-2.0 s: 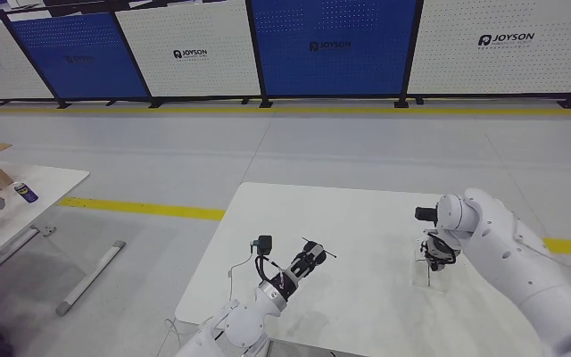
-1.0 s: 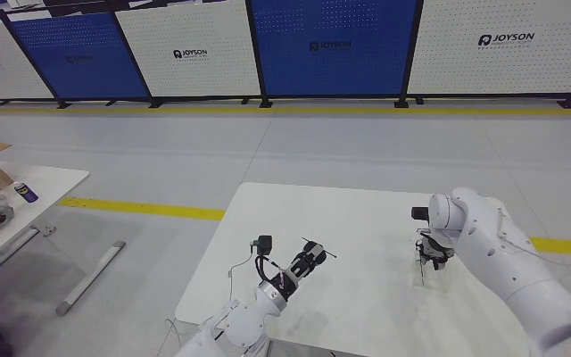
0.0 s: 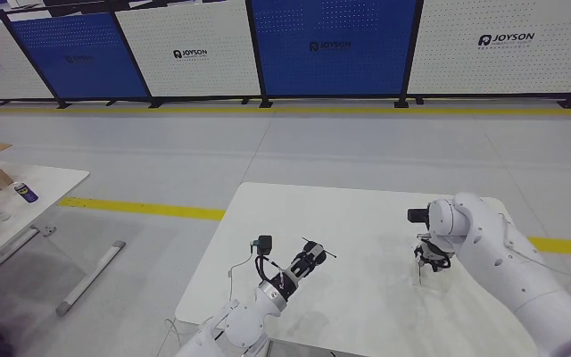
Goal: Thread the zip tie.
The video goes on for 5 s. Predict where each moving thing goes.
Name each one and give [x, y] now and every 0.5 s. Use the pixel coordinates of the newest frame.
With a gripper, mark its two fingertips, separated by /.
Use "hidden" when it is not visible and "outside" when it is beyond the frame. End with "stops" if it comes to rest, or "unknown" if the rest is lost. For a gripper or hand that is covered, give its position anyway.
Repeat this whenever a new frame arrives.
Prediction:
black zip tie: [419, 269] [420, 269] [423, 269] [423, 269] [424, 269] [426, 269] [426, 265] [424, 265] [424, 266] [426, 265] [429, 260]
robot's right gripper: [417, 265]/[433, 265] [418, 266]/[434, 267] [416, 265]/[434, 265] [415, 267]/[432, 267] [419, 267]/[428, 267] [422, 268]/[426, 268] [424, 267]/[425, 267] [422, 265]/[422, 265] [421, 264]/[422, 264] [421, 264]/[421, 264] [428, 265]/[428, 265]

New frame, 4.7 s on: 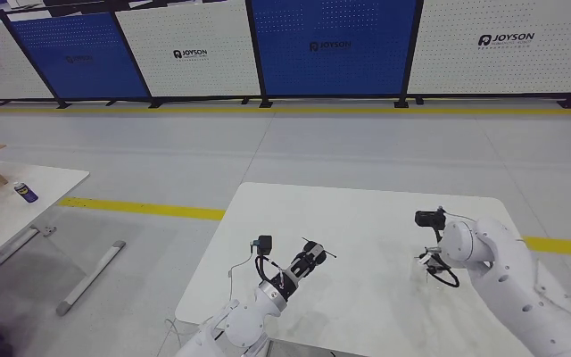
black zip tie: [319, 247] [319, 247] [319, 247] [319, 247] [319, 247] [319, 247] [323, 248] [329, 248] [336, 249] [335, 241] [334, 236]
black zip tie: [427, 265] [430, 257] [432, 249] [434, 244] [440, 229] [437, 231] [428, 233] [417, 233] [405, 234] [393, 238] [389, 239]
robot's left gripper: [322, 243]/[322, 243] [322, 243]/[322, 243] [322, 243]/[322, 243] [322, 243]/[322, 243] [322, 243]/[322, 243] [322, 243]/[322, 243] [322, 243]/[322, 243] [323, 243]/[323, 243] [342, 247]/[342, 247] [335, 232]/[336, 232] [336, 232]/[336, 232]
robot's right gripper: [426, 265]/[427, 265] [427, 263]/[428, 263] [431, 248]/[432, 248] [431, 247]/[432, 247] [436, 227]/[436, 227] [435, 228]/[435, 228] [412, 229]/[412, 230] [398, 233]/[398, 233] [398, 233]/[398, 233] [389, 237]/[389, 237] [386, 238]/[386, 238]

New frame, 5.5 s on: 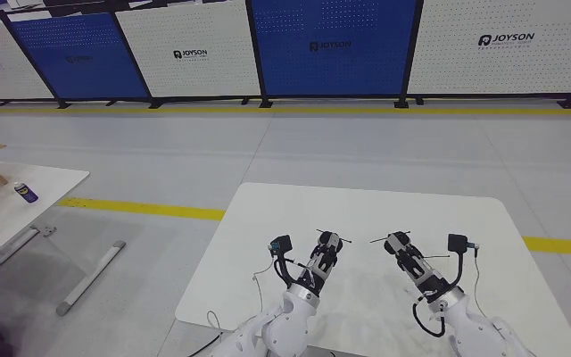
black zip tie: [390, 237] [385, 238] [382, 240] [378, 243] stops
robot's right gripper: [387, 235]/[388, 235] [382, 235]/[382, 236] [381, 239]/[381, 239] [377, 240]/[377, 240] stops

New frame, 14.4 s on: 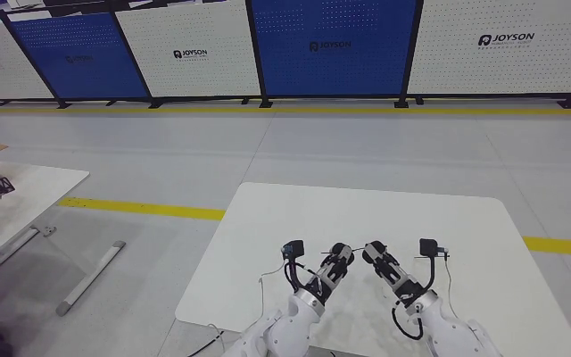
black zip tie: [339, 252] [338, 251] [337, 250] [337, 250] [336, 249] [338, 250] [338, 249] [337, 247] [335, 245] [330, 238] [329, 238]
black zip tie: [368, 247] [366, 247] [365, 247] [365, 247] [366, 247] [365, 247] [364, 245] [364, 243] [363, 240] [356, 231] [355, 229]
robot's left gripper: [349, 244]/[349, 244] [343, 239]/[343, 239] [347, 243]/[348, 243] [347, 243]/[347, 243] [337, 244]/[350, 240] [346, 243]/[346, 243] [346, 244]/[346, 244] [346, 244]/[346, 244] [339, 238]/[339, 238] [332, 230]/[332, 230] [331, 231]/[331, 230]
robot's right gripper: [365, 244]/[365, 244] [366, 243]/[366, 243] [363, 244]/[363, 244] [363, 245]/[363, 245] [365, 243]/[365, 243] [365, 244]/[365, 244] [362, 244]/[362, 244] [362, 244]/[363, 244] [362, 246]/[371, 249] [370, 246]/[380, 253] [368, 256]/[395, 255]

